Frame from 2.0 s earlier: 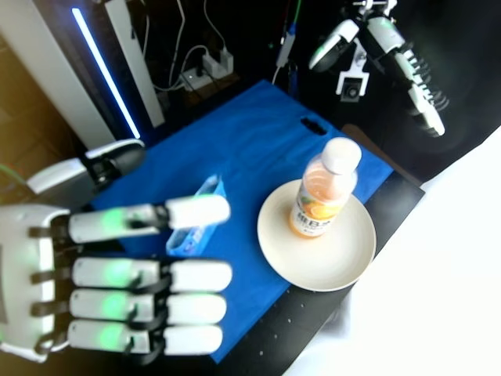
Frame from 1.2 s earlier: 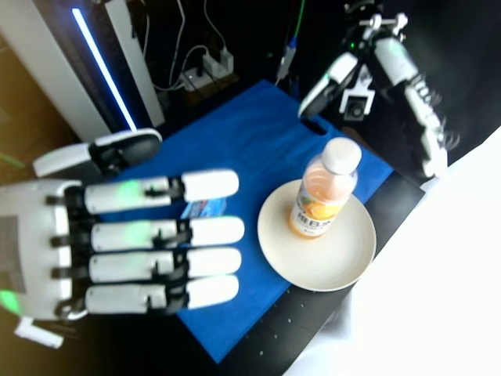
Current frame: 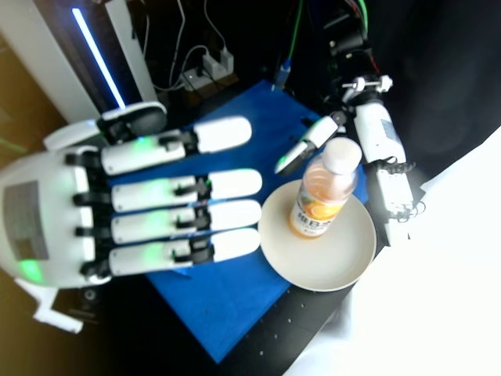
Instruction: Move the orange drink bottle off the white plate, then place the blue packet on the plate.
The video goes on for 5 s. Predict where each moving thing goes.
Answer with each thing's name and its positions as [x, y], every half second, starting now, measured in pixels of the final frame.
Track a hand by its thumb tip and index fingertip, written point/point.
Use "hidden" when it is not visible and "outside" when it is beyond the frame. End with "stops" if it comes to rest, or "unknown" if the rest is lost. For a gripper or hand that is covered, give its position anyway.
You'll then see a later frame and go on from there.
orange drink bottle: [324, 190] [323, 191] [330, 193] [330, 151] [312, 110] [288, 105] [275, 111] stops
left robot hand: [164, 114]/[250, 128] [168, 110]/[254, 122] [168, 108]/[255, 123] [169, 103]/[257, 116] [169, 103]/[255, 114] [172, 107]/[256, 113] [179, 110]/[259, 112] [179, 110]/[260, 113] [176, 121]/[263, 122] [173, 133]/[267, 133] [166, 149]/[265, 151]
right robot hand: [278, 171]/[396, 244] [277, 181]/[380, 248] [293, 189]/[333, 229] [288, 150]/[330, 194] [276, 107]/[306, 153] [271, 98]/[282, 142] [265, 100]/[267, 143] [265, 99]/[266, 145] [272, 88]/[290, 143] [281, 75]/[321, 142] [289, 65]/[351, 139]

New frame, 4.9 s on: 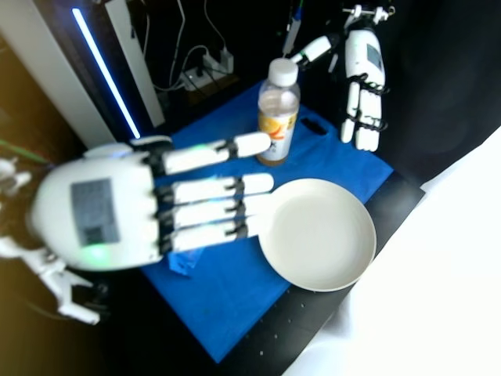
blue packet: [196, 226] [196, 226] [196, 226] [196, 226] [197, 225] [199, 222] [222, 202] [266, 203] [300, 202] [310, 209] [312, 217]
left robot hand: [170, 143]/[269, 141] [153, 170]/[249, 193] [160, 194]/[245, 232] [175, 201]/[252, 232] [181, 204]/[240, 226] [187, 209]/[231, 221] [211, 194]/[248, 195] [255, 196]/[295, 193] [290, 195]/[329, 191] [300, 201]/[338, 198] [302, 208]/[338, 207]
right robot hand: [288, 64]/[345, 140] [295, 66]/[372, 133] [299, 72]/[385, 135] [317, 63]/[389, 133] [318, 70]/[389, 134] [325, 72]/[398, 136] [338, 80]/[412, 138] [335, 85]/[409, 146] [327, 91]/[401, 155] [321, 91]/[394, 158] [320, 91]/[393, 156]

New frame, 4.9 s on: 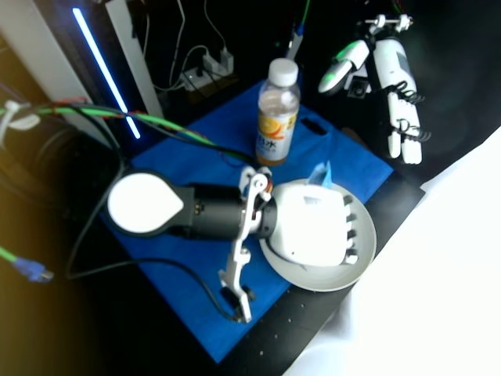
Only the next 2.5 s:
blue packet: [312, 215] [313, 223] [317, 229] [318, 232] [319, 236] [320, 238]
left robot hand: [302, 207]/[338, 205] [303, 215]/[337, 215] [301, 215]/[344, 216] [289, 173]/[356, 167] [277, 131]/[369, 117] [270, 106]/[377, 88]
right robot hand: [321, 90]/[394, 156] [318, 92]/[390, 157] [316, 92]/[387, 157] [323, 59]/[416, 127] [329, 27]/[445, 98] [333, 8]/[462, 81]

